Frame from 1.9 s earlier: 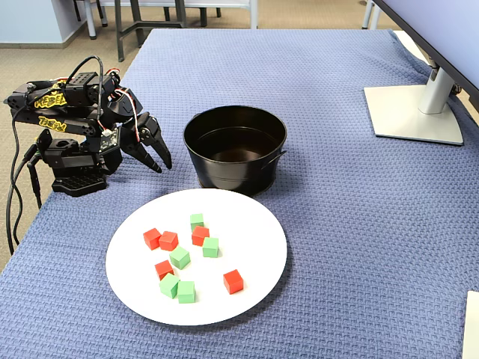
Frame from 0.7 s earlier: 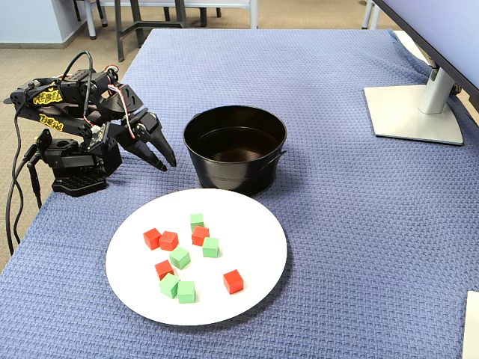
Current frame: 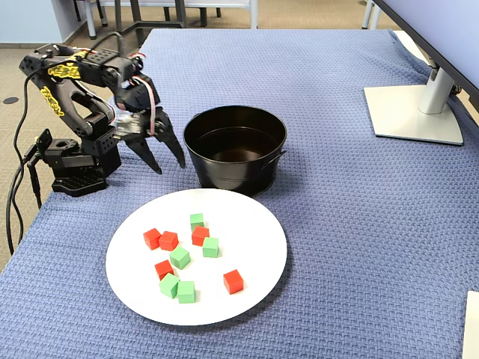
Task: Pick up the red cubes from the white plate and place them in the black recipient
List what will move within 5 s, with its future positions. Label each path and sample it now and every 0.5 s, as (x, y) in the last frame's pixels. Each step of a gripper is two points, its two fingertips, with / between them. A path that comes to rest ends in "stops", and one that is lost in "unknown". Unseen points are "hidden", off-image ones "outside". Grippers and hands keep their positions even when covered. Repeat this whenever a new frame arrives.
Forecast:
gripper: (166, 175)/(176, 173) (177, 191)/(193, 187) (183, 218)/(198, 214) (187, 224)/(201, 221) (176, 218)/(191, 216) (144, 236)/(160, 235) (129, 234)/(142, 241) (133, 244)/(141, 258) (139, 238)/(148, 250) (141, 237)/(150, 247) (146, 236)/(150, 240)

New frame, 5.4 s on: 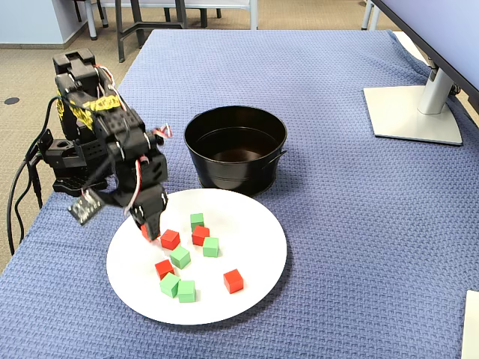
red cube: (150, 231) (163, 182) (225, 118) (248, 149) stops
gripper: (146, 234)/(147, 236) (158, 184)/(159, 185) (224, 123)/(226, 122) (205, 148)/(225, 142) (168, 216)/(188, 218) (152, 232)/(171, 237) (154, 242)/(170, 246) (158, 247)/(165, 249) (158, 246)/(158, 246) (157, 245)/(174, 251) (162, 234)/(177, 239)

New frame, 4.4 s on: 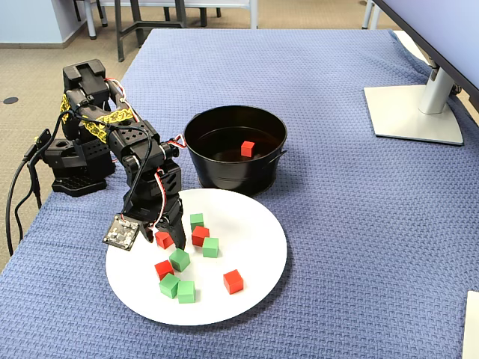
red cube: (165, 239) (167, 236) (170, 233) (168, 222) (165, 208) (194, 163) (223, 129) (234, 147) (238, 154) stops
gripper: (156, 246)/(173, 252) (162, 233)/(178, 238) (166, 235)/(177, 238) (167, 233)/(171, 234) (158, 215)/(161, 216) (197, 158)/(200, 158) (222, 126)/(238, 120) (201, 184)/(217, 180) (190, 228)/(212, 228) (192, 237)/(214, 238) (193, 243)/(209, 244)

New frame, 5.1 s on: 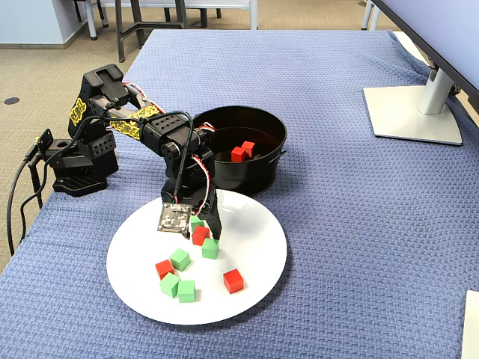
red cube: (201, 236) (200, 236) (199, 234) (201, 192) (218, 133) (235, 153) (238, 162) stops
gripper: (194, 243)/(208, 244) (192, 239)/(204, 241) (196, 237)/(198, 237) (199, 206)/(201, 206) (219, 127)/(221, 126) (222, 122)/(244, 111) (177, 203)/(201, 198) (187, 246)/(210, 245) (210, 258)/(232, 250) (223, 279)/(242, 269) (228, 291)/(243, 283)

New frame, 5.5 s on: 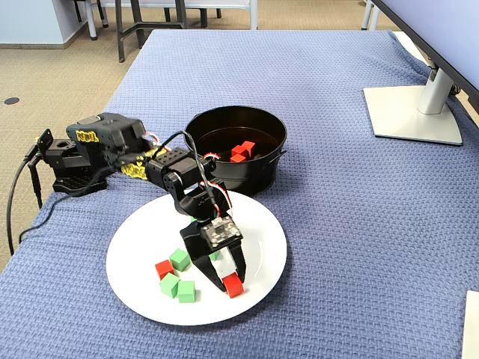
red cube: (239, 153) (239, 153) (239, 153) (227, 151) stops
red cube: (233, 285) (231, 205) (230, 125) (245, 154) hidden hidden hidden hidden hidden hidden hidden
gripper: (232, 292)/(235, 291) (223, 188)/(226, 187) (230, 117)/(232, 116) (230, 106)/(251, 93) (199, 153)/(224, 141) (155, 237)/(184, 227) (146, 287)/(173, 277) (148, 299)/(173, 289) (160, 291)/(184, 282) (162, 284)/(183, 276) (164, 280)/(171, 277)

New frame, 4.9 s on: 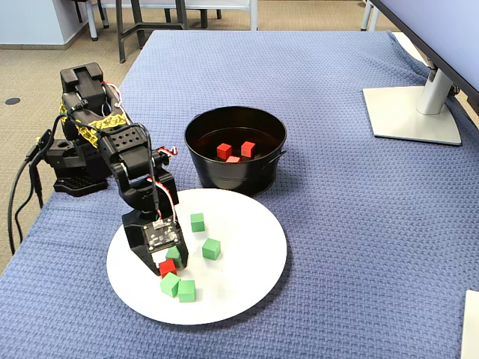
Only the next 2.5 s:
red cube: (168, 269) (172, 256) (200, 182) (228, 117) (231, 135) (234, 153)
gripper: (164, 280)/(177, 276) (167, 276)/(170, 275) (202, 184)/(204, 182) (230, 118)/(243, 110) (203, 142)/(205, 140) (166, 172)/(166, 172)

